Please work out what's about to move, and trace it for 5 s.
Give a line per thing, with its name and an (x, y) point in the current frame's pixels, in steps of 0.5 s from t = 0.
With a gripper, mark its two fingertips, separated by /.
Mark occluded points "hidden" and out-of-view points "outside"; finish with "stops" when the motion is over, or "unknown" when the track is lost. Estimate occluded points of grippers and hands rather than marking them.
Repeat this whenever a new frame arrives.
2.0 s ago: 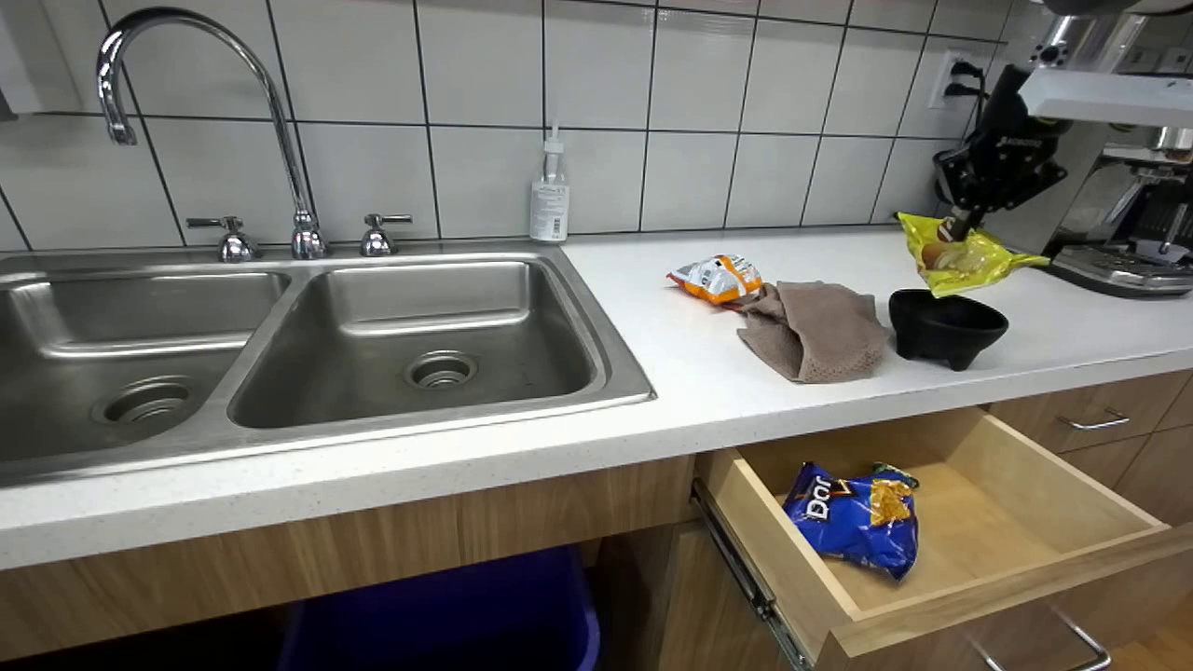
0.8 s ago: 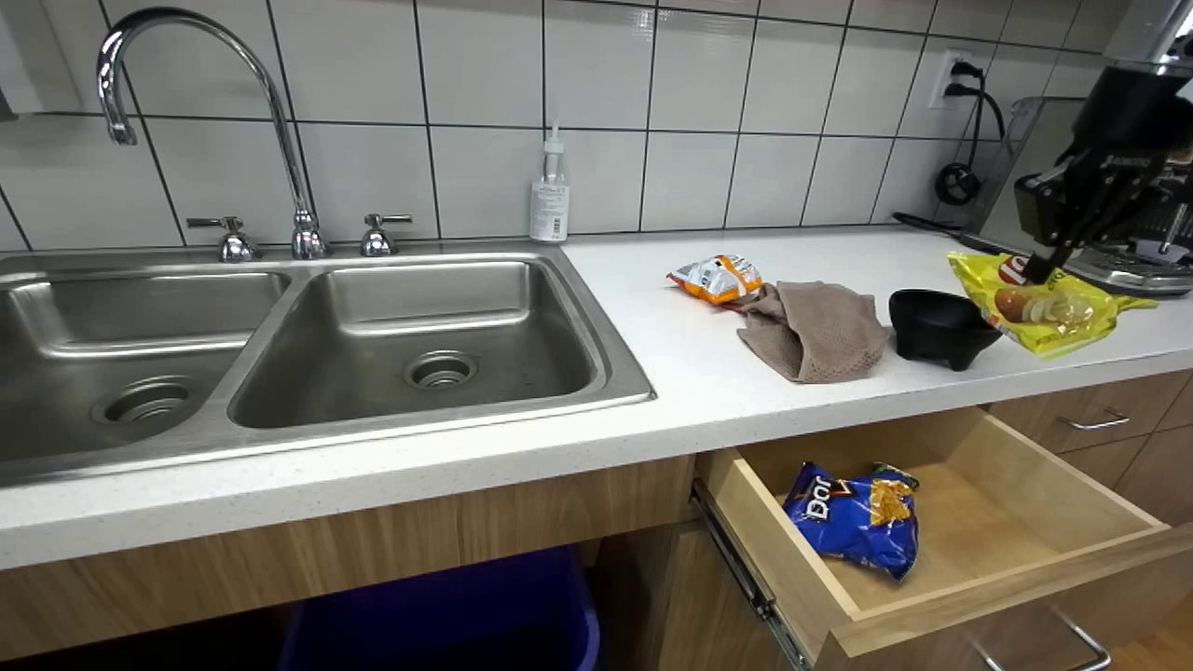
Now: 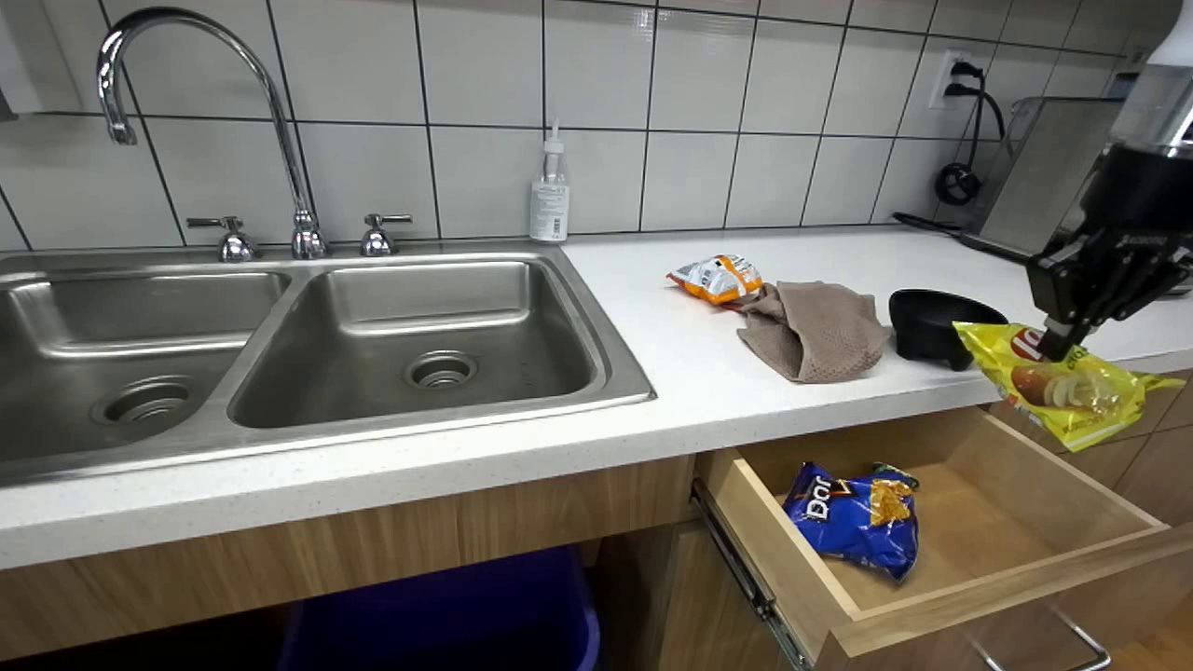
yellow chip bag: (1059, 384) (1048, 420) (1036, 459) (1039, 484) (1042, 490) (1019, 502) (994, 515) stops
gripper: (1052, 356)/(1052, 356) (1043, 392)/(1042, 392) (1026, 428)/(1025, 428) (1031, 459)/(1030, 459) (1033, 466)/(1032, 466) (1025, 463)/(1020, 463) (1043, 454)/(987, 453) (1039, 416)/(953, 414) (1011, 354)/(928, 348) (993, 303)/(913, 295) (960, 247)/(887, 237)

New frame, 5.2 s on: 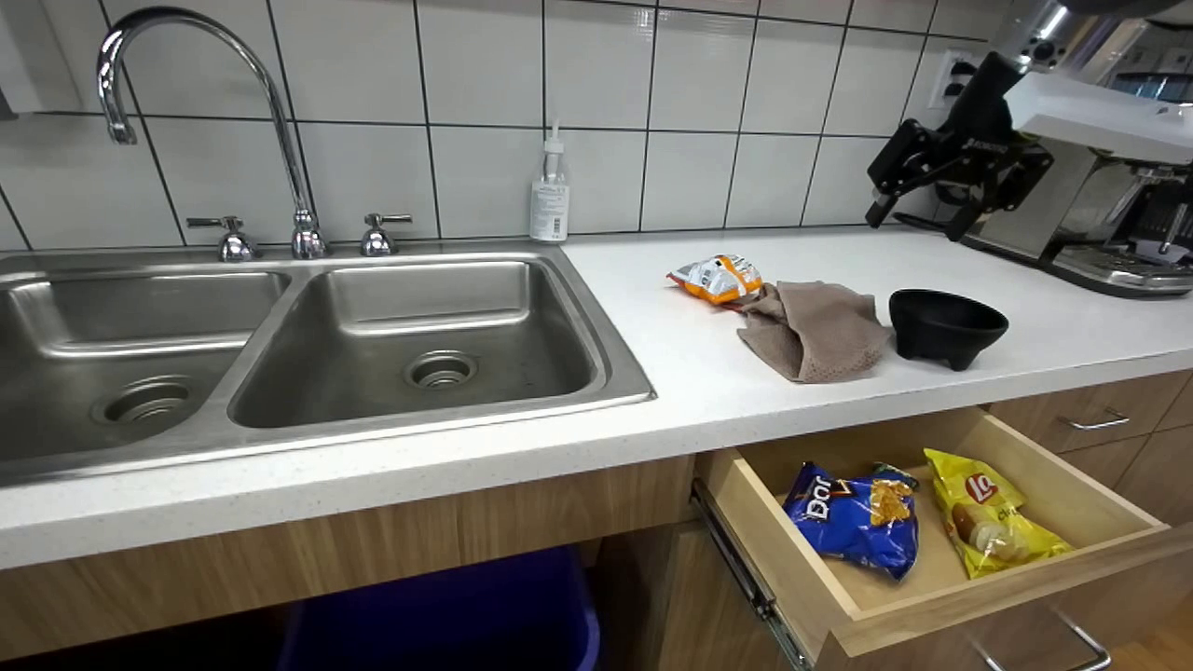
gripper: (947, 234)/(875, 225) (940, 236)/(869, 227) (939, 242)/(868, 233) (898, 251)/(831, 244) (847, 245)/(788, 244) (802, 248)/(751, 250) (774, 253)/(725, 256) (766, 254)/(719, 257) (751, 262)/(729, 263) (741, 264)/(740, 264) (740, 260)/(739, 260)

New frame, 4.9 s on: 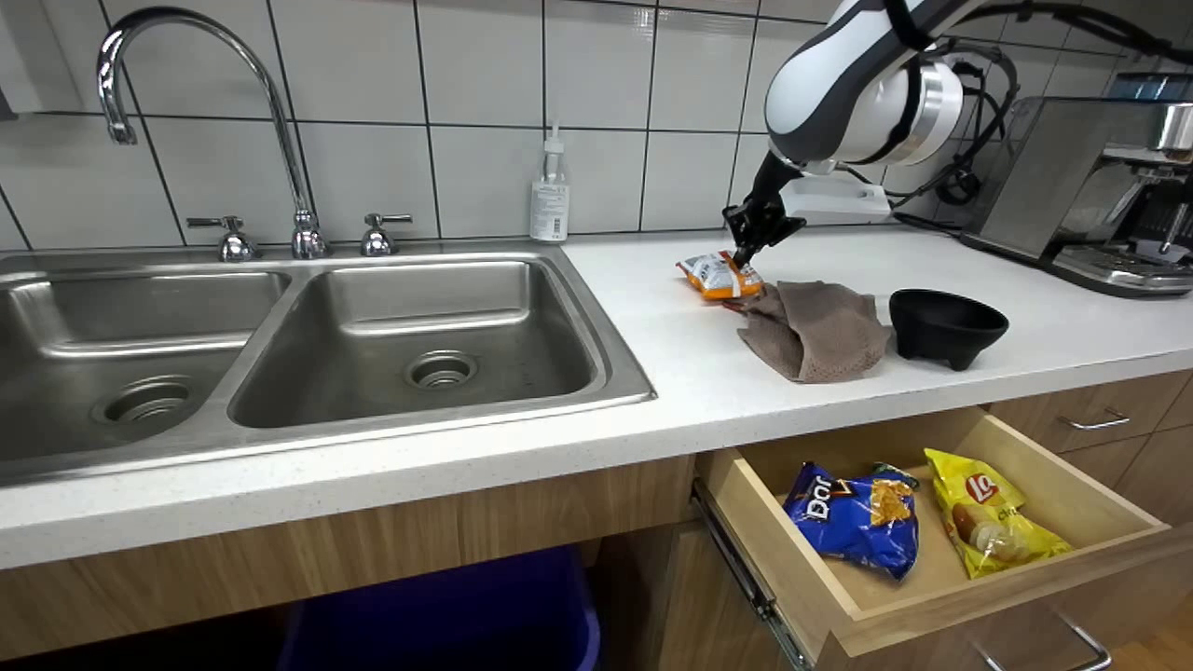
orange and white snack bag: (719, 276) (718, 255) (719, 227) (739, 226) (769, 232) (794, 243) (822, 259) (864, 273) (930, 304) (962, 341) (969, 397)
gripper: (741, 263)/(740, 263) (734, 239)/(733, 239) (735, 213)/(734, 213) (756, 209)/(755, 209) (786, 214)/(786, 214) (813, 225)/(813, 224) (842, 241)/(841, 240) (884, 252)/(883, 252) (956, 281)/(955, 281) (989, 317)/(988, 317) (991, 373)/(990, 373)

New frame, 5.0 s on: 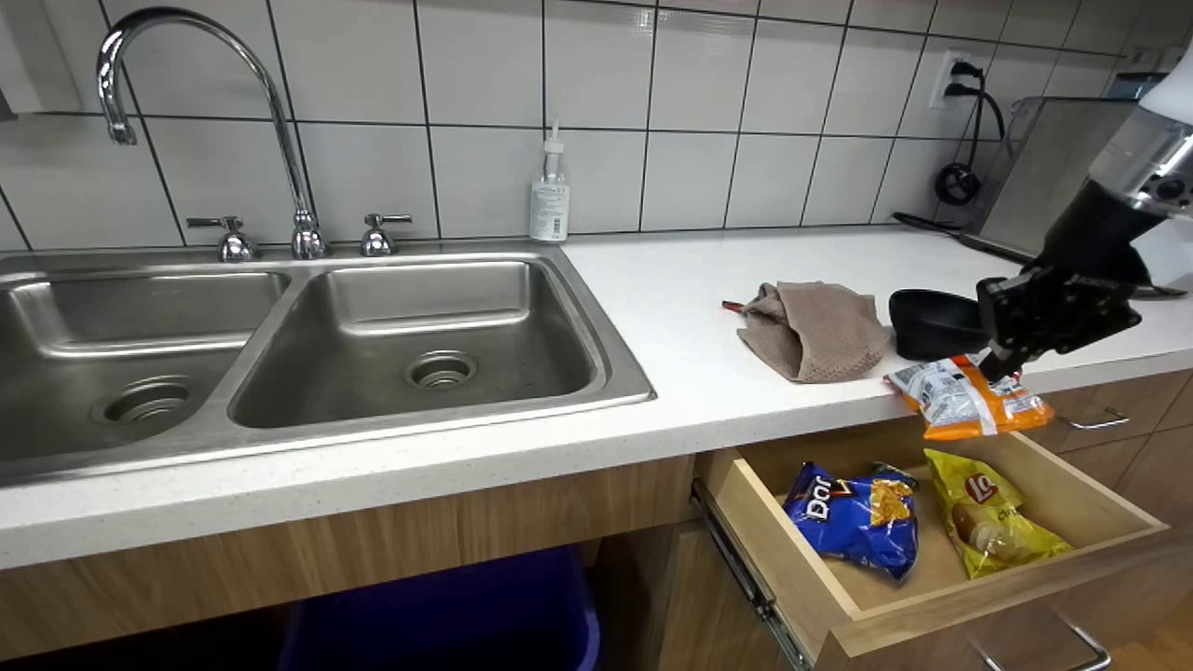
orange and white snack bag: (969, 397) (978, 456) (995, 498) (996, 517) (973, 541) stops
gripper: (991, 373)/(990, 373) (1002, 435)/(1001, 435) (1010, 469)/(1010, 469) (1020, 477)/(1003, 479) (1044, 464)/(979, 471) (1041, 426)/(956, 426) (1040, 423)/(956, 423) (1040, 423)/(956, 423) (1045, 433)/(968, 436) (1120, 473)/(1058, 481) (1150, 501)/(1099, 517)

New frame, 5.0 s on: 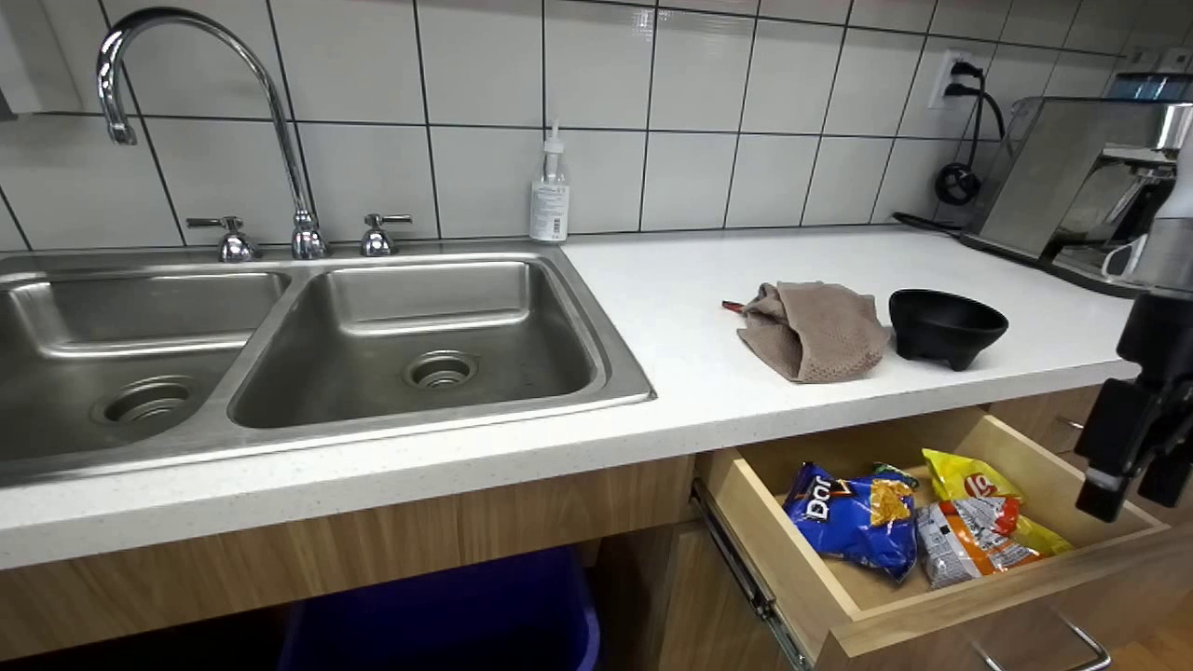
yellow chip bag: (988, 518) (988, 518) (988, 518) (975, 506) (962, 493) (944, 479) (928, 466) (925, 463) hidden hidden hidden
orange and white snack bag: (973, 541) (973, 541) (973, 541) (961, 529) (948, 517) (931, 501) (915, 486) (912, 483) hidden hidden hidden
blue Doritos bag: (854, 518) (854, 518) (854, 518) (845, 508) (837, 498) (823, 486) (812, 473) (809, 470) (799, 458) (787, 443) hidden
wooden drawer: (941, 544) (941, 544) (941, 544) (932, 539) (923, 533) (909, 526) (896, 517) (893, 515) (881, 505) (866, 493) (853, 482)
gripper: (1150, 501)/(1099, 517) (1159, 533)/(1118, 561) (1160, 582)/(1127, 621) (1156, 615)/(1121, 660) (1099, 578)/(1047, 621) (1069, 562)/(1000, 590) (1052, 537)/(979, 556) (1048, 532)/(977, 551) (1032, 509)/(962, 526) (997, 471)/(926, 480) (969, 450)/(902, 459)

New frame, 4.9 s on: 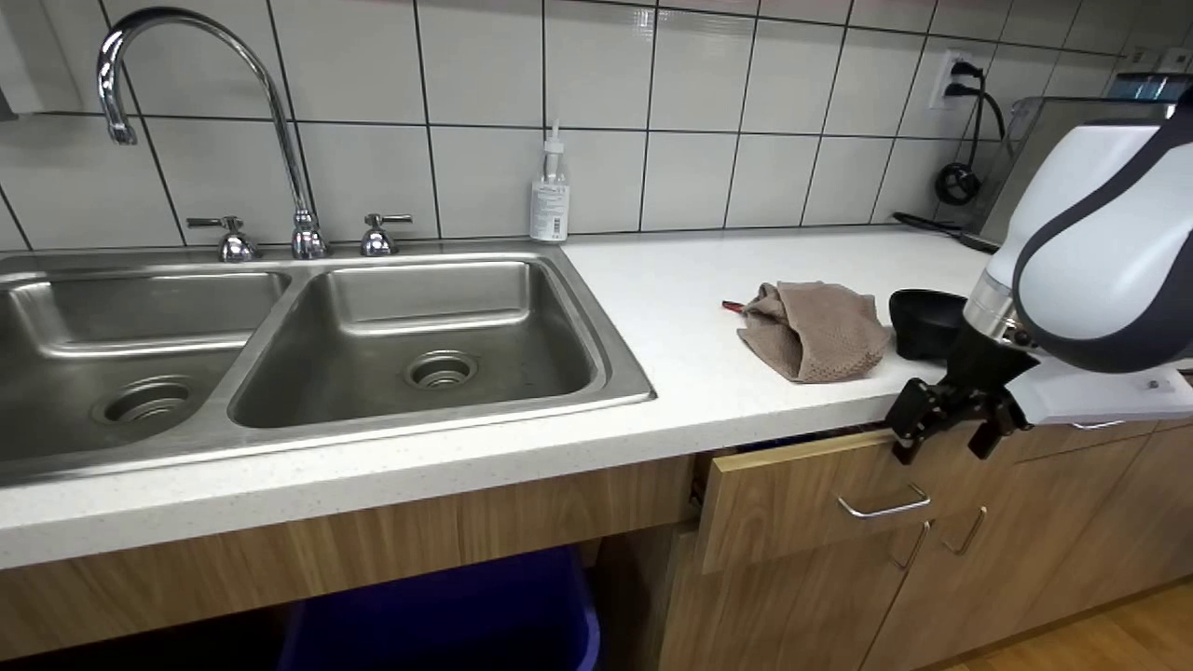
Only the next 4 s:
gripper: (971, 452)/(903, 460) (960, 441)/(893, 449) (961, 436)/(894, 443) (985, 441)/(916, 448) (1008, 444)/(941, 458) (1033, 413)/(970, 428) (1064, 387)/(1000, 399) stops

